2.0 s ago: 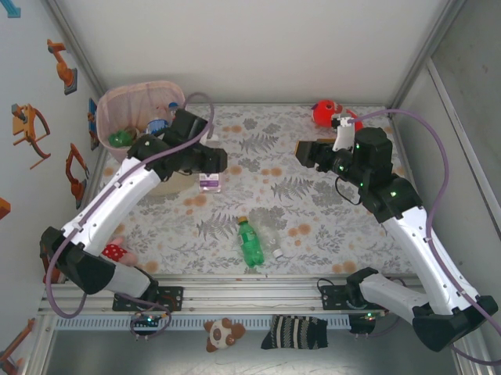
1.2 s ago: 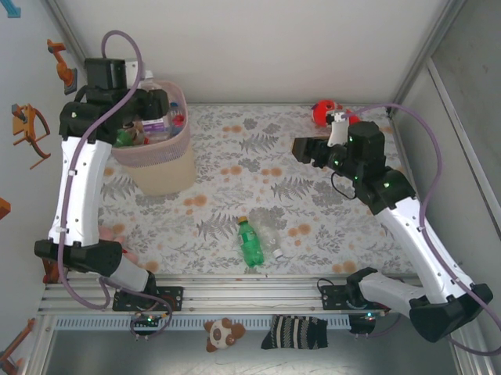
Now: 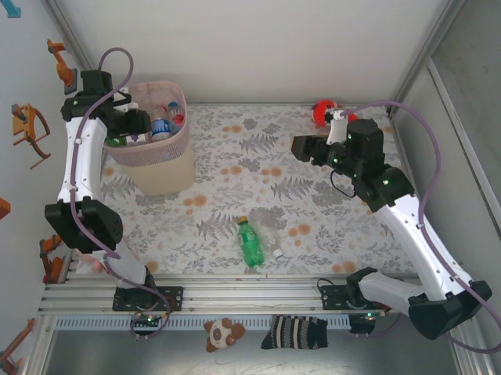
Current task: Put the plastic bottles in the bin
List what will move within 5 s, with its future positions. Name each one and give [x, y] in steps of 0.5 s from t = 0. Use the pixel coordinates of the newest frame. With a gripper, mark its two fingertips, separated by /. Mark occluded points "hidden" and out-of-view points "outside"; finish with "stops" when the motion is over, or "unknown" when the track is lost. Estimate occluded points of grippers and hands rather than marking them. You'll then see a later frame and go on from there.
green bottle with yellow cap: [250, 242] [250, 242] [250, 242] [250, 242] [250, 242] [250, 242] [250, 242] [250, 242] [246, 240] [241, 237] [228, 225]
robot's left gripper: [128, 129]/[146, 127] [124, 128]/[149, 124] [119, 123]/[143, 117] [154, 121]/[177, 120] [202, 150]/[222, 152] [220, 194]/[236, 191] [234, 216]/[248, 212] [236, 223]/[248, 218] [238, 223]/[247, 220] [236, 222]/[243, 220] [226, 198]/[233, 198]
robot's right gripper: [293, 140]/[311, 139] [294, 141]/[312, 140] [294, 141]/[312, 140] [296, 141]/[314, 140] [298, 146]/[316, 146] [298, 148]/[315, 149] stops

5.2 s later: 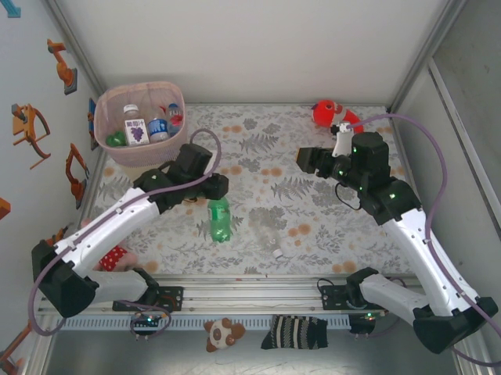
grape-label bottle: [135, 128] [135, 128] [135, 128] [135, 128] [135, 128] [136, 130] [133, 134] [132, 137] [132, 137] [129, 139] [128, 140]
green bottle with yellow cap: [218, 215] [175, 173] [149, 153] [127, 137] [106, 122] [113, 126] [113, 128] [113, 131] stops
cream bin with pink rim: [146, 138] [146, 138] [146, 138] [146, 138] [146, 138] [146, 138] [143, 141] [141, 143] [141, 143] [138, 144] [135, 145]
blue-label bottle: [156, 123] [156, 123] [156, 123] [156, 123] [156, 123] [156, 122] [153, 125] [152, 128] [152, 128] [146, 130] [142, 132]
robot's left gripper: [217, 182]/[224, 184] [173, 139]/[182, 141] [123, 98]/[134, 100] [87, 67]/[99, 68] [92, 87]/[101, 87] [104, 98]/[112, 98] [111, 107]/[118, 106] [102, 105]/[121, 102] [109, 112]/[121, 110] [121, 131]/[129, 130] [121, 121]/[130, 120]

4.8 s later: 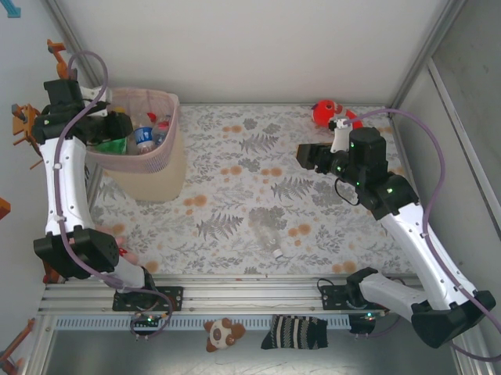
clear bottle with white cap: [267, 234] [267, 234] [267, 234] [267, 234] [267, 234] [267, 234] [267, 234] [258, 210] [246, 181] [213, 113] [157, 69]
robot's left gripper: [120, 127]/[130, 126] [147, 119]/[156, 119] [212, 131]/[222, 133] [240, 160]/[255, 159] [245, 204]/[266, 196] [251, 221]/[272, 211] [255, 223]/[270, 215] [253, 212]/[267, 205] [240, 162]/[254, 161] [213, 106]/[227, 119] [155, 62]/[174, 74]
robot's right gripper: [299, 147]/[317, 147] [297, 150]/[315, 149] [295, 155]/[313, 155] [297, 156]/[315, 156] [298, 159]/[316, 158] [302, 163]/[320, 163] [304, 165]/[322, 164] [306, 166]/[325, 165] [306, 164]/[325, 163] [303, 162]/[322, 162] [300, 158]/[319, 157]

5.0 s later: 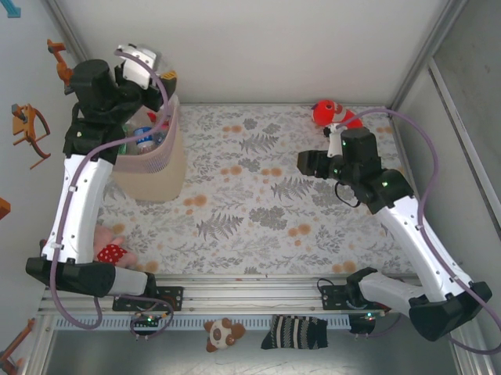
clear bottle with white cap: [157, 69] [130, 76] [139, 90] [138, 100] stops
robot's left gripper: [154, 62]/[173, 74] [125, 66]/[143, 77] [131, 84]/[146, 95] [130, 83]/[155, 102] [130, 81]/[151, 92] [125, 83]/[139, 86] [134, 96]/[143, 97] [123, 96]/[137, 97] [133, 161]/[148, 159] [130, 203]/[156, 193] [130, 207]/[157, 200]
robot's right gripper: [300, 157]/[319, 157] [297, 154]/[316, 153] [295, 151]/[314, 150] [295, 151]/[314, 150] [296, 150]/[315, 150] [296, 151]/[315, 150] [300, 151]/[319, 150] [301, 151]/[320, 150] [310, 156]/[332, 156] [319, 179]/[350, 179] [334, 190]/[363, 191]

